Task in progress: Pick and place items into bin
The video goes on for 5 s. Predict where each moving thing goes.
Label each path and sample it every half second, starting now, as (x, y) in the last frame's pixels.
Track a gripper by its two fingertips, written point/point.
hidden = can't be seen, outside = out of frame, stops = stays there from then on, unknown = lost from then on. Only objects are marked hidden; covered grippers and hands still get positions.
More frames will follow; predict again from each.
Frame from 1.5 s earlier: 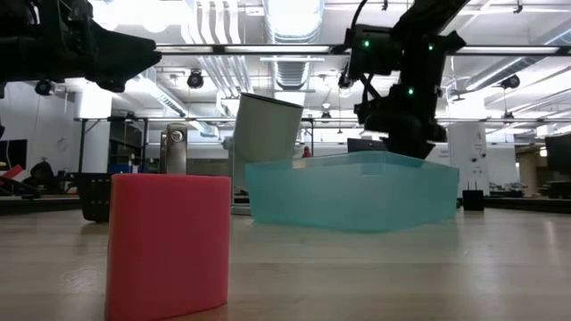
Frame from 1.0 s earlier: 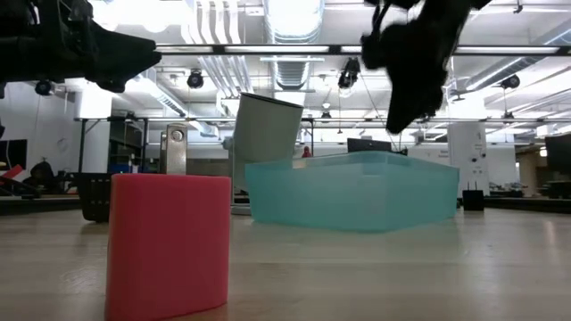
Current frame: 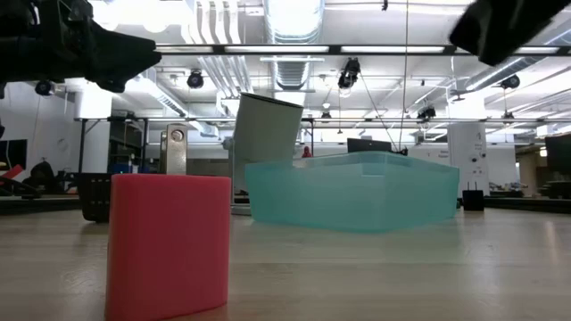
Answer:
robot's right gripper: (516, 38)/(489, 64) outside outside outside outside outside outside outside outside outside (542, 174)/(537, 177)

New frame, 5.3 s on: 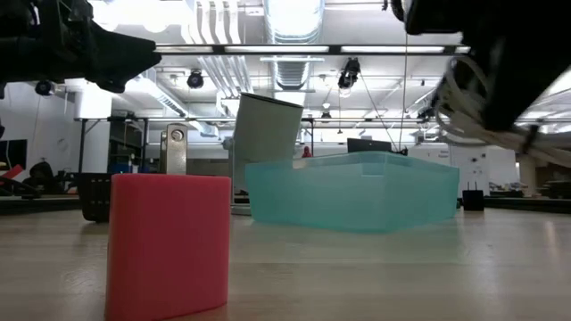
white coiled cable: (504, 120) (447, 133) (398, 140) (375, 143) (366, 146) (362, 159) hidden hidden hidden hidden hidden
robot's left gripper: (160, 58)/(154, 50) (160, 57)/(154, 51) (161, 58)/(155, 54) (161, 58)/(156, 54) (161, 59)/(156, 56) (161, 59)/(156, 56) (161, 59)/(156, 56) (161, 60)/(156, 58) (161, 60)/(156, 58) (161, 60)/(156, 58) (162, 66)/(156, 64)
robot's right gripper: (487, 135)/(483, 139) (401, 125)/(400, 128) (369, 147)/(369, 150) (350, 146)/(351, 147) (345, 149)/(346, 151) (346, 172)/(347, 173) (348, 186)/(349, 186) (349, 186)/(350, 187) (348, 183)/(352, 188) (352, 119)/(351, 126) (436, 123)/(431, 130)

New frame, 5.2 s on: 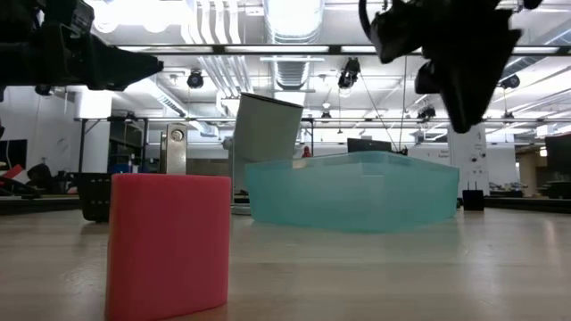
robot's right gripper: (471, 127)/(463, 134) (569, 135)/(544, 142) outside outside/(547, 88) outside/(542, 58) outside outside outside outside outside outside

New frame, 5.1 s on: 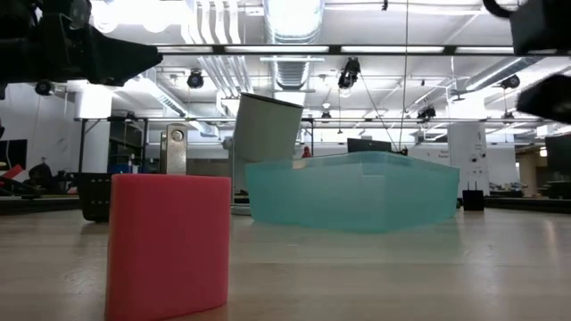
black coiled cable with red strap: hidden hidden (407, 90) (377, 100) (371, 122) (370, 140) (369, 142) hidden hidden hidden hidden
robot's right gripper: outside (472, 74)/(471, 74) (366, 64)/(366, 64) (330, 74)/(330, 75) (328, 102)/(328, 102) (334, 120)/(334, 120) (334, 121)/(334, 120) (335, 121)/(337, 121) (366, 131)/(370, 131) (421, 163)/(439, 162) (449, 176)/(474, 175)

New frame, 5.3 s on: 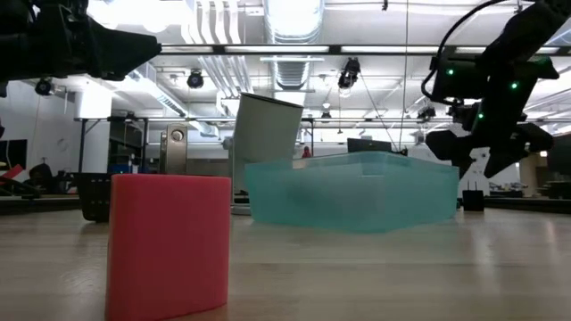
black plug adapter: (473, 200) (473, 200) (476, 200) (476, 200) (479, 200) (477, 199) (442, 158) (393, 92) (359, 51) (334, 12) (332, 4)
robot's left gripper: (160, 49)/(155, 45) (160, 49)/(155, 45) (160, 49)/(155, 45) (160, 49)/(155, 45) (160, 49)/(155, 45) (160, 49)/(155, 45) (161, 50)/(156, 46) (161, 39)/(155, 37) (177, 22)/(174, 28) (238, 8)/(240, 21) outside/(305, 16)
robot's right gripper: (457, 180)/(484, 177) (454, 186)/(481, 186) (463, 194)/(488, 196) (462, 190)/(486, 192) (465, 196)/(488, 198) (470, 197)/(484, 198) (430, 168)/(442, 169) (384, 87)/(391, 95) (365, 42)/(368, 56) outside/(342, 13) outside/(338, 2)

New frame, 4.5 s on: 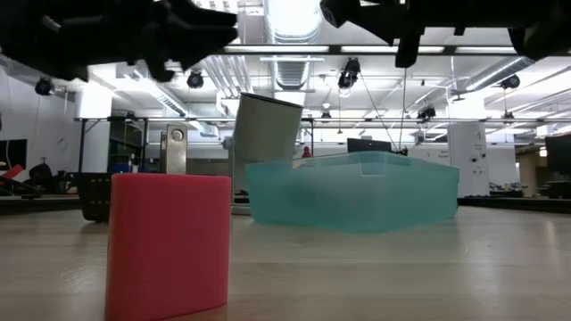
black plug adapter: (334, 12) (332, 4) (334, 5) (333, 6) (333, 7) (332, 10) (321, 26) (268, 72) (199, 103) (158, 137) (147, 148)
robot's left gripper: (238, 8)/(240, 21) outside/(305, 16) outside/(334, 6) outside outside outside (313, 16)/(319, 28) (262, 54)/(262, 65) (200, 91)/(193, 98) (175, 134)/(164, 142) (190, 125)/(173, 140)
robot's right gripper: outside/(342, 13) outside/(338, 2) outside/(339, 5) outside/(339, 9) outside/(338, 5) outside/(339, 7) outside/(351, 11) outside/(359, 7) (361, 22)/(362, 39) (373, 65)/(374, 79) (375, 69)/(376, 82)

